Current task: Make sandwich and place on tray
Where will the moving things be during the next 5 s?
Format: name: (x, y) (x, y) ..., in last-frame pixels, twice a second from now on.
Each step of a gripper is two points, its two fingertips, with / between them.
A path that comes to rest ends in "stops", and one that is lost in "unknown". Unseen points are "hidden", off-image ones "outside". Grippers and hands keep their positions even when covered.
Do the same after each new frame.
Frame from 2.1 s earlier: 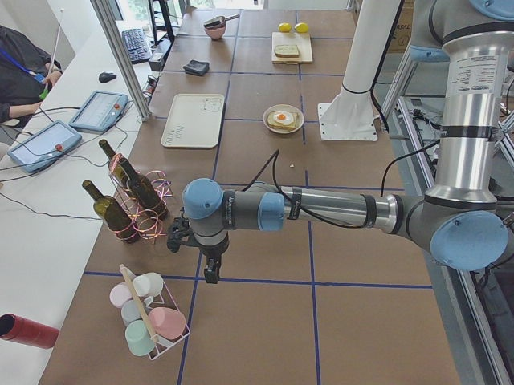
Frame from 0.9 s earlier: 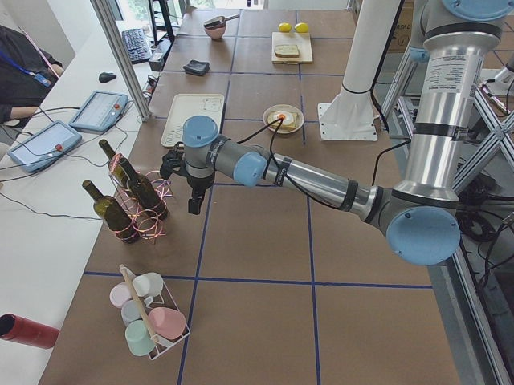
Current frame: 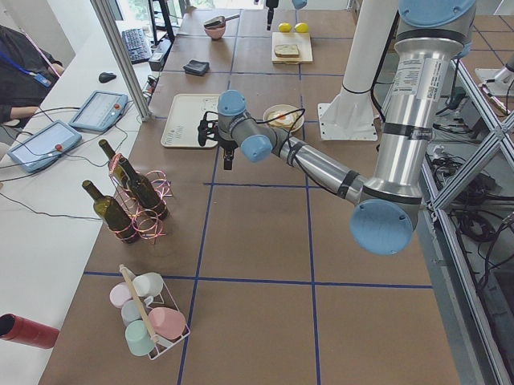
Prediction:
slice of bread: (287, 51) (287, 51) (287, 51) (287, 51) (287, 51) (287, 51) (287, 51) (281, 48) (271, 43) (267, 54) (269, 86)
robot's left gripper: (228, 168)/(230, 148) (235, 159)/(235, 139) (235, 158)/(236, 138) (235, 158)/(236, 138) (235, 159)/(235, 138) (235, 159)/(235, 138) (235, 159)/(235, 139) (235, 159)/(235, 139) stops
robot's right gripper: (270, 32)/(271, 27) (282, 43)/(283, 38) (286, 49)/(287, 43) (288, 49)/(288, 46) (289, 50)/(289, 47) (290, 50)/(289, 47) (289, 49)/(289, 49) (287, 47)/(286, 46) (278, 36)/(278, 36) (260, 47)/(260, 47) (269, 81)/(269, 81)

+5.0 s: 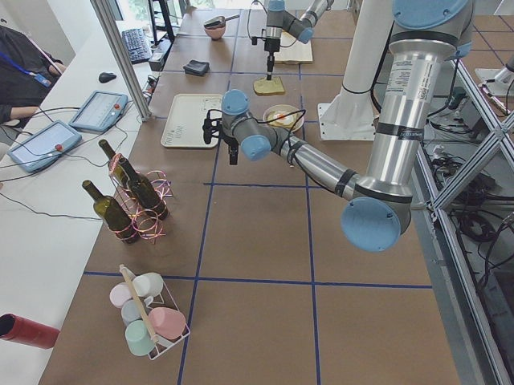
slice of bread: (269, 86) (274, 98) (279, 110) hidden hidden hidden (281, 115) (281, 115) (281, 115) (280, 113) (279, 111)
robot's left gripper: (233, 163)/(233, 142) (232, 165)/(233, 144) (232, 164)/(233, 144) (233, 159)/(233, 139) (249, 147)/(249, 129) (269, 137)/(268, 123) (279, 137)/(278, 129) (282, 137)/(282, 130) (287, 137)/(286, 132) (287, 134)/(287, 132) (284, 128)/(284, 126)
robot's right gripper: (269, 81)/(269, 81) (279, 101)/(279, 101) (281, 107)/(281, 106) (277, 102)/(277, 98) (262, 83)/(264, 76) (256, 68)/(255, 59) (254, 61)/(254, 52) (254, 60)/(254, 51) stops

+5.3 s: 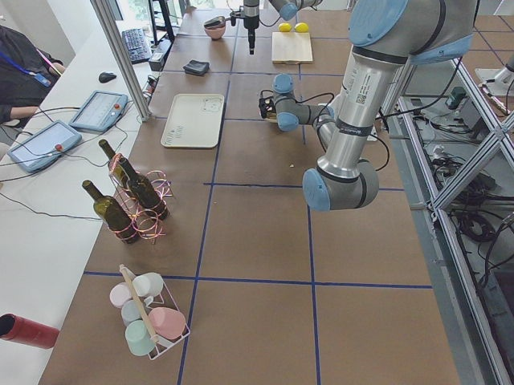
slice of bread: (279, 109) (257, 101) (234, 94) (216, 102) (197, 109) (191, 113) stops
white plate with egg on toast: (280, 112) (259, 105) (237, 98) (218, 106) (199, 114) (194, 118) stops
robot's left gripper: (283, 123)/(282, 122) (273, 114)/(273, 113) (250, 108)/(249, 107) (221, 113)/(220, 112) (212, 122)/(211, 121) (211, 125)/(210, 123) (215, 126)/(207, 115) (229, 131)/(220, 115) (229, 131)/(226, 115) (216, 142)/(217, 126) (200, 165)/(206, 149)
robot's right gripper: (253, 56)/(253, 47) (253, 49)/(252, 40) (253, 41)/(252, 32) (253, 40)/(251, 31) (253, 40)/(251, 31) (253, 40)/(251, 31) (253, 40)/(251, 31) (253, 38)/(251, 29) (254, 27)/(252, 19) (254, 13)/(251, 6) (254, 9)/(252, 3)

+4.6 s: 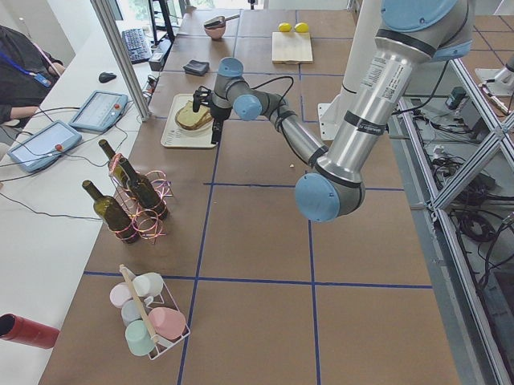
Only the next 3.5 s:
robot's left gripper: (213, 144)/(215, 128) (199, 171)/(206, 154) (202, 233)/(211, 210) (216, 274)/(224, 247) (224, 281)/(231, 252) stops

